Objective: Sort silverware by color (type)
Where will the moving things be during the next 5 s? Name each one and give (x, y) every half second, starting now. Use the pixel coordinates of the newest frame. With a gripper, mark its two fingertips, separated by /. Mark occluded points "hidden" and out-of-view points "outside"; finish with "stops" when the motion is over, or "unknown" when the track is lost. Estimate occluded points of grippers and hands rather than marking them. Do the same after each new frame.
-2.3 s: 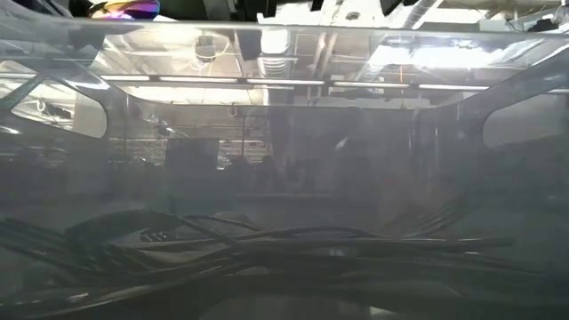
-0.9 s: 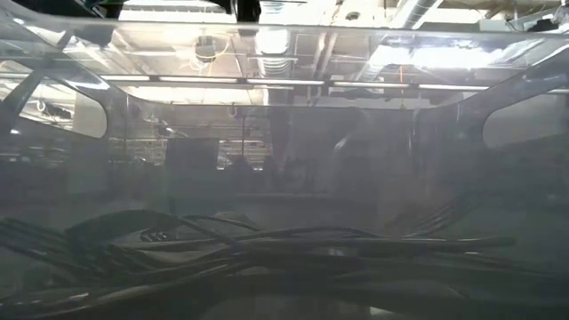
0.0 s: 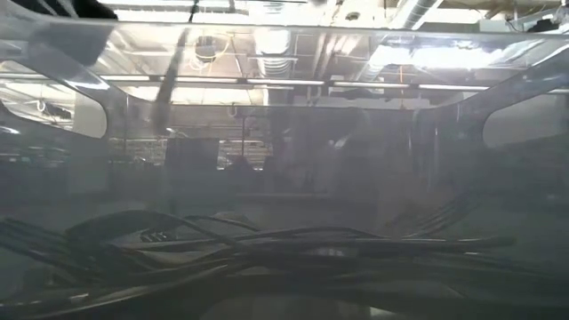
left gripper: (91, 65)/(111, 31) (121, 93)/(126, 74) (152, 122)/(141, 118) (177, 147)/(152, 150) (185, 156)/(156, 160) (108, 123)/(86, 130) (22, 100)/(9, 109) (22, 116)/(9, 125) (35, 125)/(22, 134) (100, 108)/(89, 116) (164, 91)/(156, 97)
right gripper: outside outside (356, 71)/(369, 76) (369, 108)/(382, 111) (371, 133)/(399, 135) (335, 91)/(370, 102) (313, 20)/(325, 44) (315, 11)/(325, 31) (312, 6)/(319, 24) (285, 13)/(292, 36) (258, 20)/(264, 48)

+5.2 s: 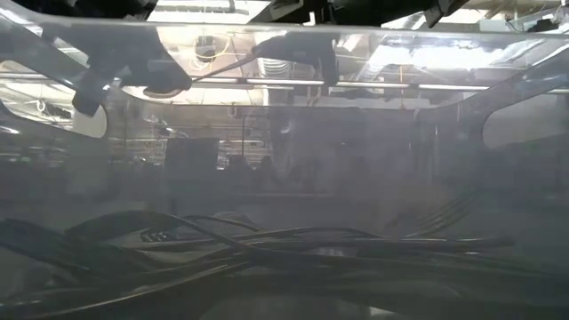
left gripper: (190, 84)/(182, 90) (187, 86)/(180, 94) (183, 88)/(178, 99) (174, 97)/(169, 108) (157, 116)/(148, 126) (140, 135)/(127, 144) (109, 145)/(93, 154) (48, 139)/(33, 148) outside outside outside
right gripper: (247, 23)/(253, 52) (283, 43)/(289, 64) (318, 63)/(325, 75) (348, 84)/(355, 89) (368, 104)/(377, 108) (388, 125)/(398, 127) (393, 136)/(419, 138) (375, 103)/(408, 109) (351, 75)/(374, 82) (345, 71)/(365, 80) (345, 71)/(365, 80)

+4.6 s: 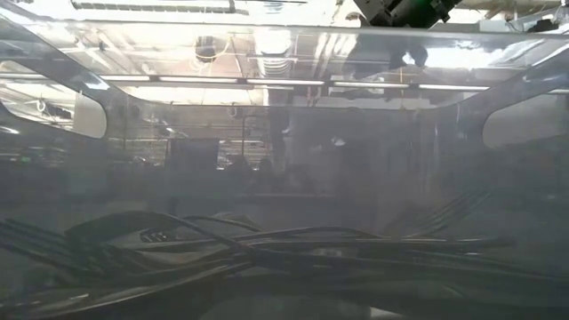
copper spoon: hidden hidden hidden hidden hidden (145, 106) (182, 96) (194, 92) (259, 93) (356, 103) (407, 120)
left gripper: outside outside (18, 147)/(9, 151) (26, 139)/(19, 145) (78, 127)/(71, 134) (144, 106)/(137, 113) (179, 96)/(174, 104) (191, 90)/(185, 99) (194, 88)/(189, 100) (212, 95)/(208, 111) (226, 127)/(216, 140)
right gripper: (345, 71)/(365, 80) (345, 71)/(365, 80) (343, 71)/(363, 80) (337, 71)/(357, 81) (302, 70)/(307, 90) (258, 62)/(265, 84) (230, 64)/(241, 86) (230, 74)/(234, 85) (284, 80)/(289, 86) (366, 87)/(371, 90) (416, 119)/(423, 121)

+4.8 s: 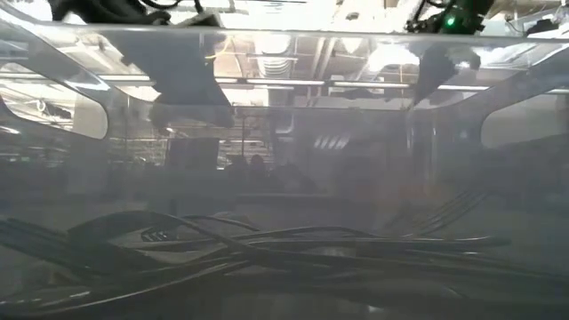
left gripper: (234, 111)/(230, 127) (215, 151)/(194, 158) (211, 154)/(189, 159) (204, 120)/(189, 125) (177, 25)/(174, 31) (165, 15)/(163, 22) (162, 36)/(159, 41) (159, 45)/(157, 51) (156, 55)/(154, 61) (153, 60)/(152, 66) (148, 45)/(148, 52)
right gripper: (413, 103)/(418, 105) (422, 142)/(431, 144) (417, 139)/(440, 146) (405, 113)/(431, 124) (378, 42)/(383, 56) (383, 29)/(384, 36) (414, 52)/(415, 59) (431, 57)/(432, 64) (447, 62)/(449, 69) (458, 64)/(460, 71) (444, 79)/(446, 87)

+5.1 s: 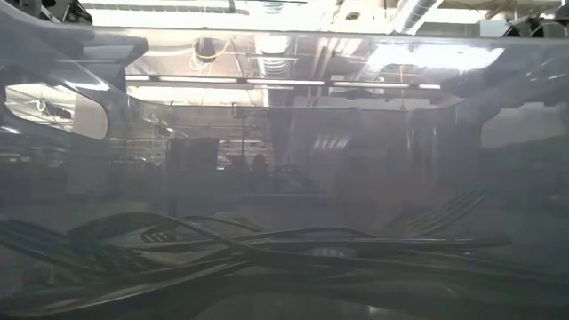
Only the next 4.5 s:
left gripper: (147, 41)/(147, 48) (146, 67)/(144, 73) (153, 81)/(151, 87) stops

